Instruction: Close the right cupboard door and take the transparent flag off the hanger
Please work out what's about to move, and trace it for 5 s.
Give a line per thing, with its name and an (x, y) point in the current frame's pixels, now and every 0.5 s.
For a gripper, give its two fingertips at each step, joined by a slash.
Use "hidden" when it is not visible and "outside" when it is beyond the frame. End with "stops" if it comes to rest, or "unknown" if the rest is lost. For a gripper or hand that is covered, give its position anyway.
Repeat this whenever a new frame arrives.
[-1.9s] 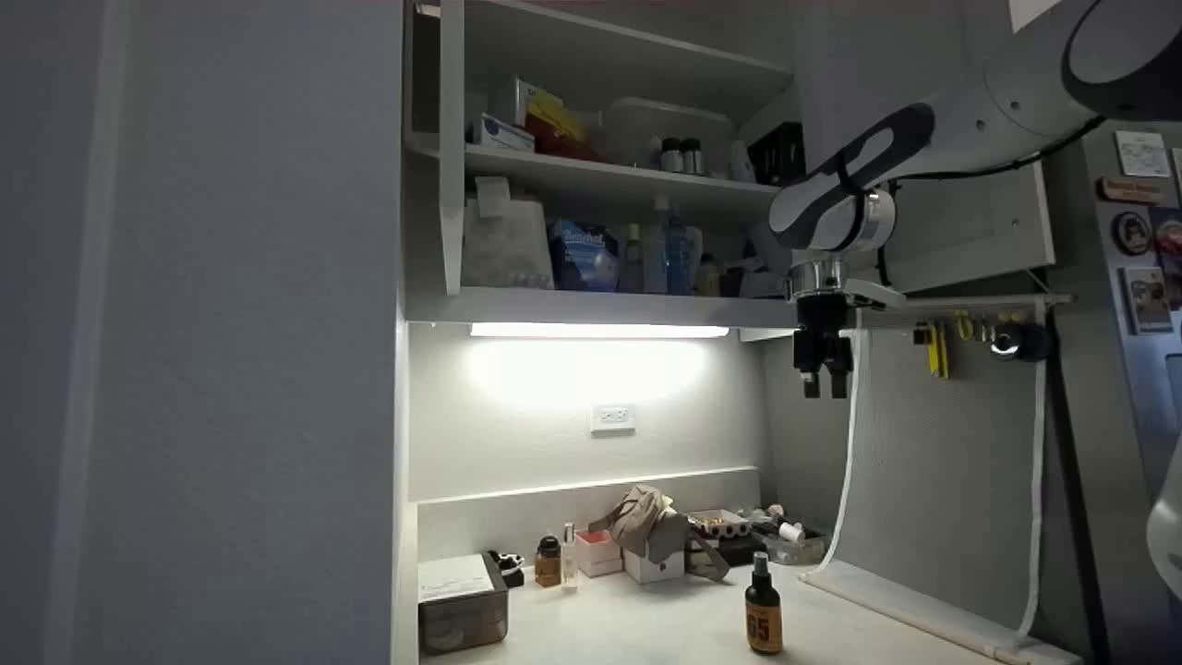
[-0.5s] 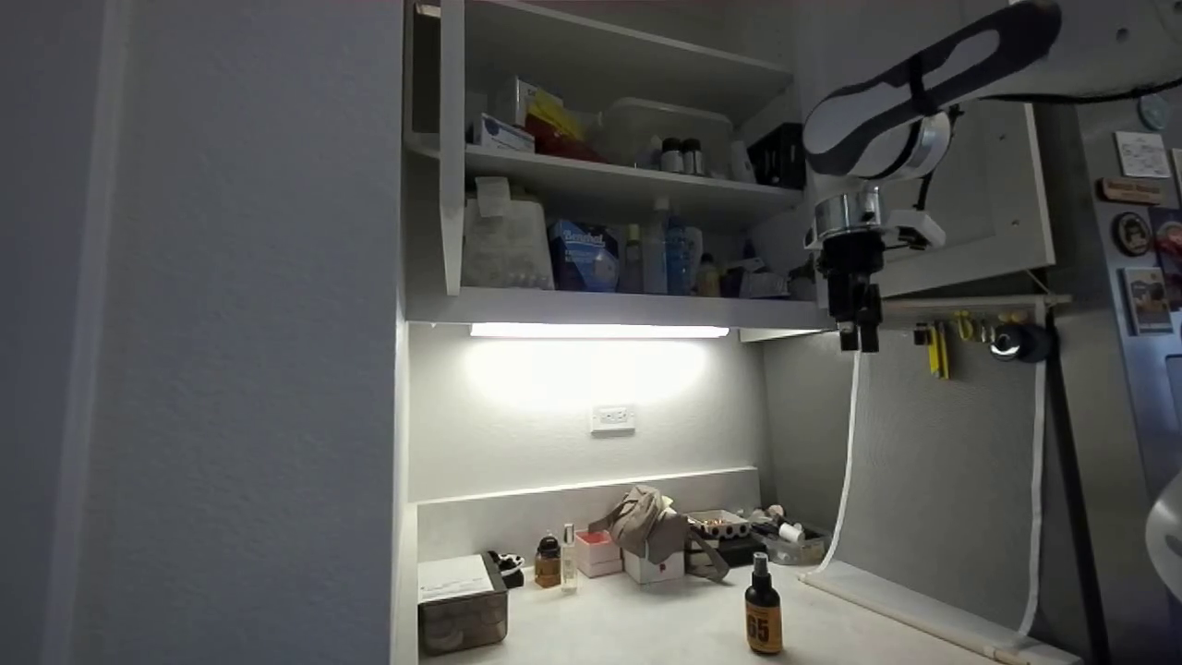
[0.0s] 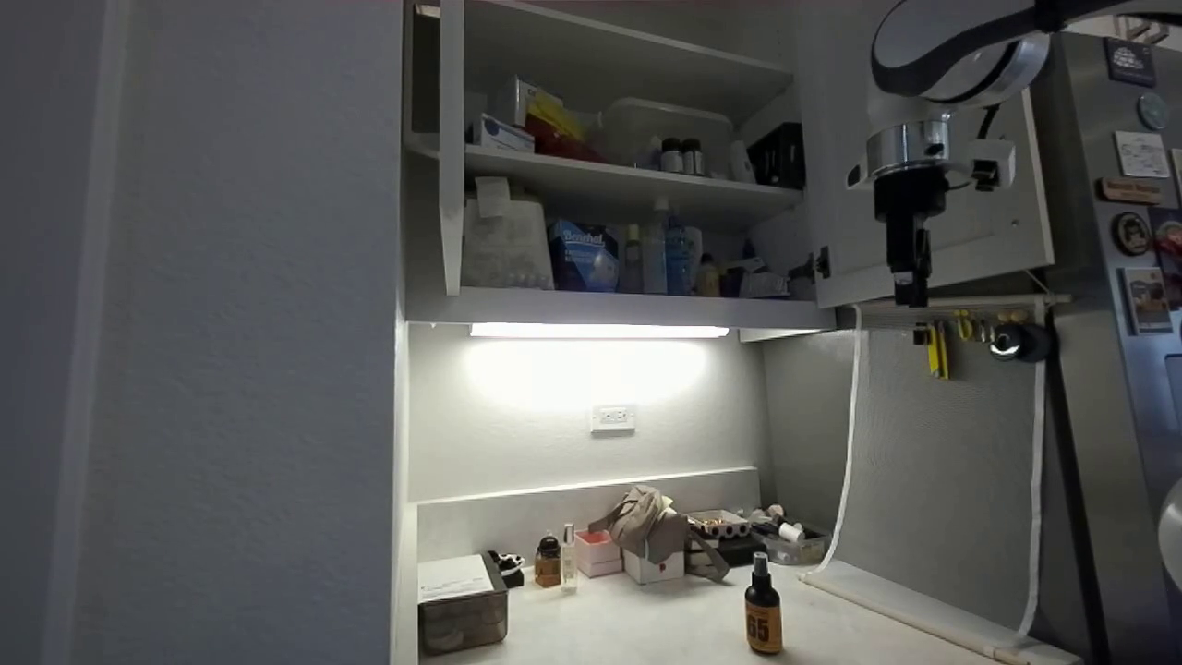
gripper: (916, 308)/(906, 306) (948, 263)/(942, 264) (978, 224)/(968, 228) (1037, 179)/(1023, 182) (1077, 155)/(1058, 159) (1049, 149)/(1016, 156) (1043, 162)/(1000, 171) (1068, 154)/(1019, 166) (1065, 153)/(1015, 169) (1065, 171)/(1015, 184) (1055, 186)/(1008, 195)

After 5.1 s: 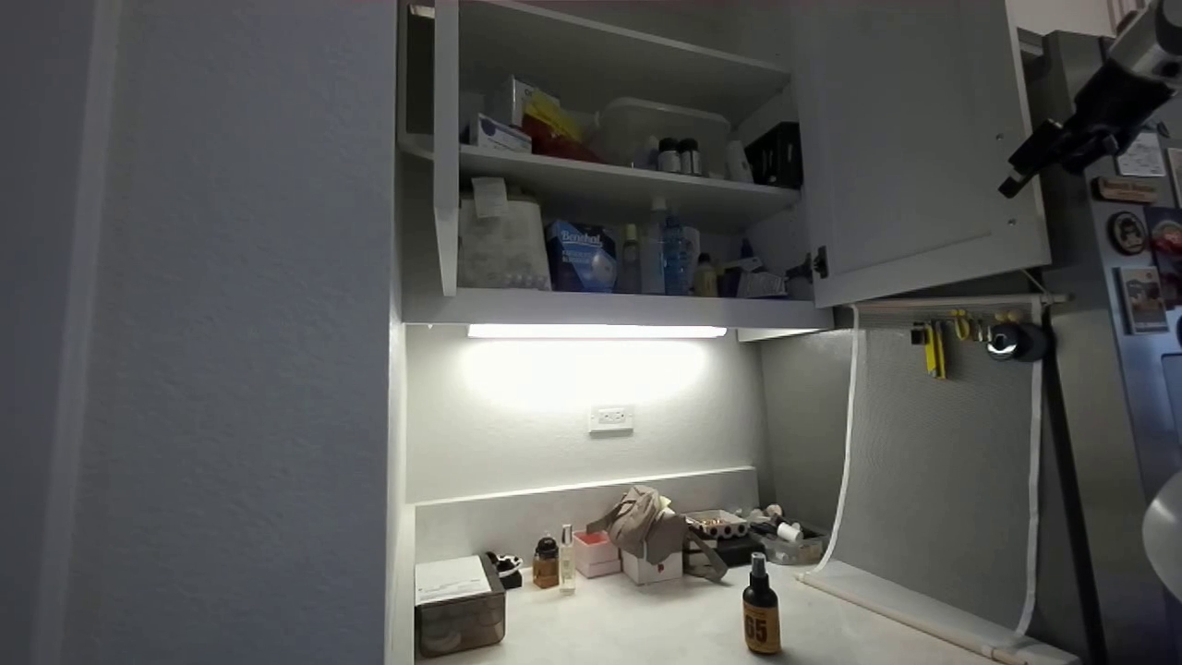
grey cupboard door: (920, 140) (918, 140) (911, 140) (900, 140) (875, 140) (803, 141) (770, 145) (757, 146) (751, 147) (745, 148) (741, 149)
gripper: (1053, 185)/(1006, 194) (1022, 181)/(979, 190) (1006, 183)/(965, 192) (973, 193)/(938, 193) (936, 190)/(909, 180) (823, 225)/(812, 206) (795, 281)/(786, 270) (797, 278)/(793, 276) (780, 277)/(780, 277) (752, 265)/(752, 265) (732, 260)/(732, 260)

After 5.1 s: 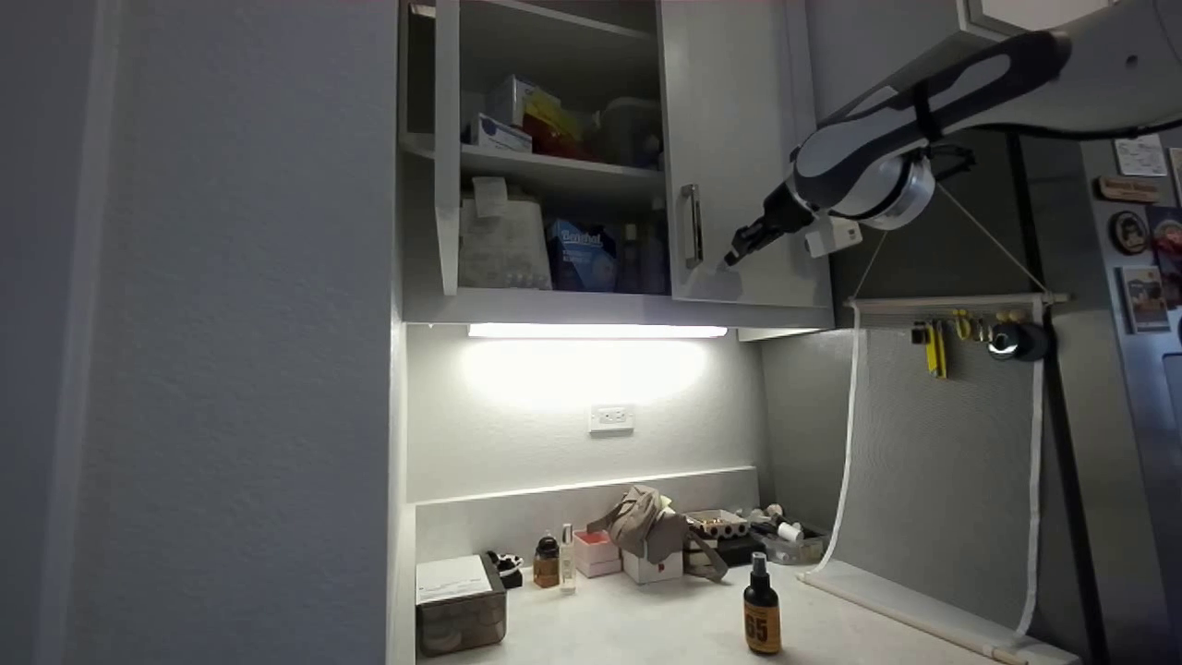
gripper: (730, 262)/(730, 262) (722, 270)/(722, 270) (729, 276)/(729, 276) (749, 270)/(749, 271) (763, 255)/(763, 255) (791, 237)/(790, 237) (810, 210)/(803, 221) (837, 182)/(818, 204) (842, 172)/(823, 194) (872, 156)/(836, 179) (943, 130)/(887, 156)

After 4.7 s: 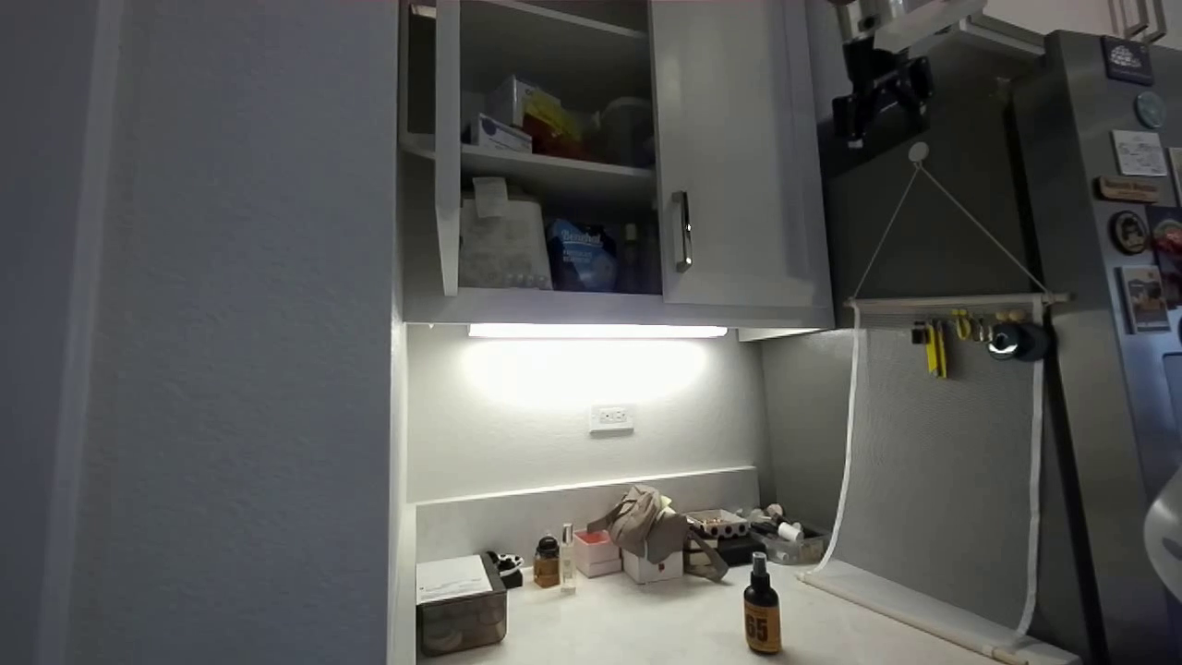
gripper: (913, 136)/(867, 161) (951, 138)/(891, 163) (965, 147)/(903, 176) (974, 141)/(914, 173) (967, 145)/(909, 179) (970, 158)/(915, 191) (972, 164)/(920, 197) (972, 167)/(921, 200) (976, 166)/(925, 199) (978, 164)/(928, 197) (972, 167)/(940, 189)

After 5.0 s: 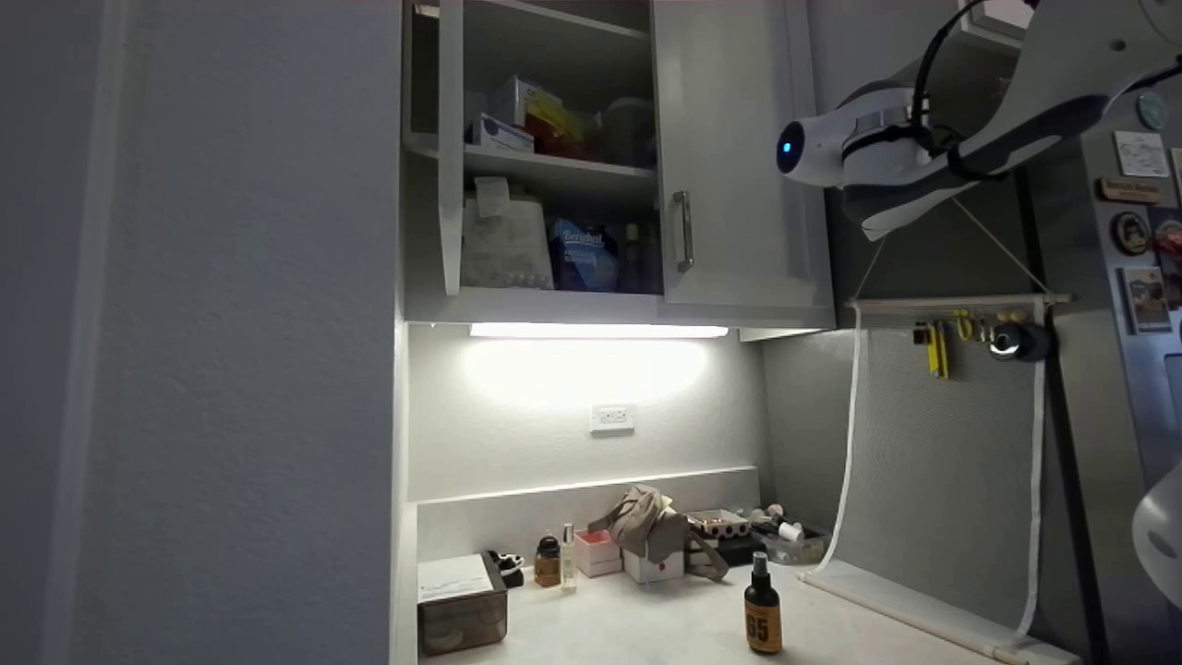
transparent mesh flag: (940, 462) (940, 462) (940, 460) (936, 457) (937, 452) (941, 448) (937, 444) (940, 443) (939, 453) (931, 468) (909, 480)
gripper: (972, 167)/(940, 189) (955, 176)/(952, 178) (953, 176)/(953, 177) (953, 163)/(952, 163) (949, 154)/(948, 154) (948, 143)/(948, 143) (938, 139)/(937, 139) (910, 144)/(909, 144) (883, 154)/(882, 154) (861, 163)/(860, 163) (831, 165)/(831, 165)

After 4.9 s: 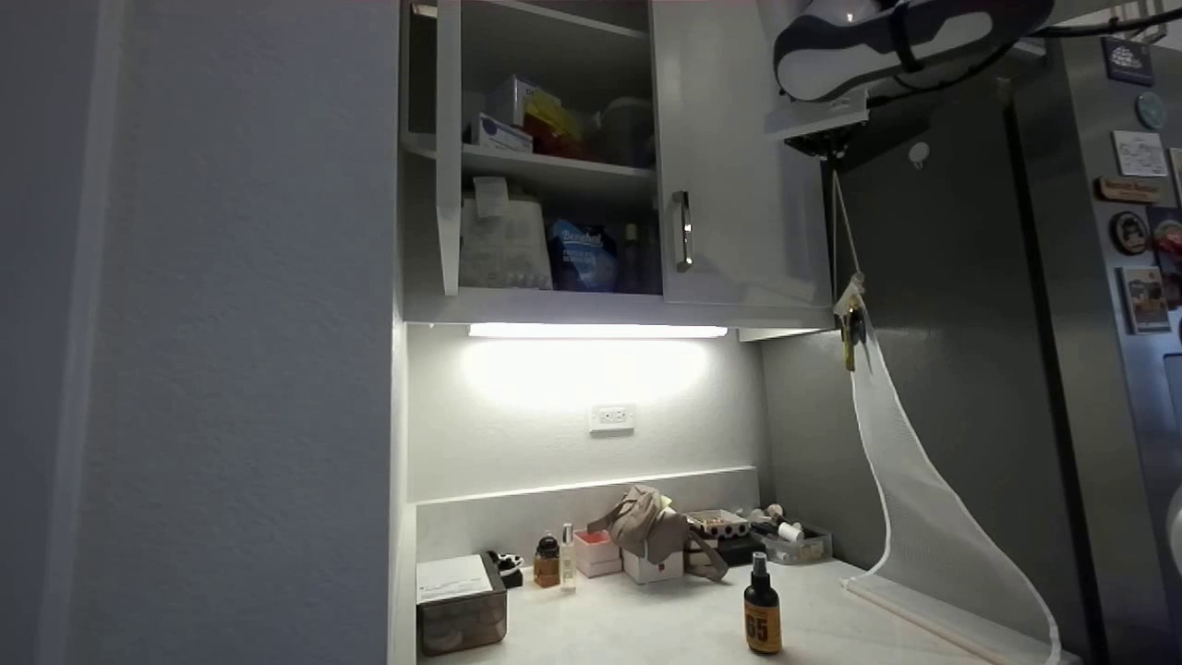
transparent mesh flag: (918, 478) (883, 484) (843, 486) (779, 462) (771, 459) (747, 454) (731, 447) (723, 443) (705, 441) (666, 441) (645, 436)
gripper: (838, 166)/(837, 166) (806, 162)/(806, 162) (767, 146)/(766, 146) (757, 122)/(757, 122) (727, 110)/(726, 110) (683, 107)/(682, 107) (645, 110)/(644, 109) (626, 101)/(625, 101) (616, 78)/(615, 78) (612, 65)/(611, 64) (604, 69)/(603, 69)

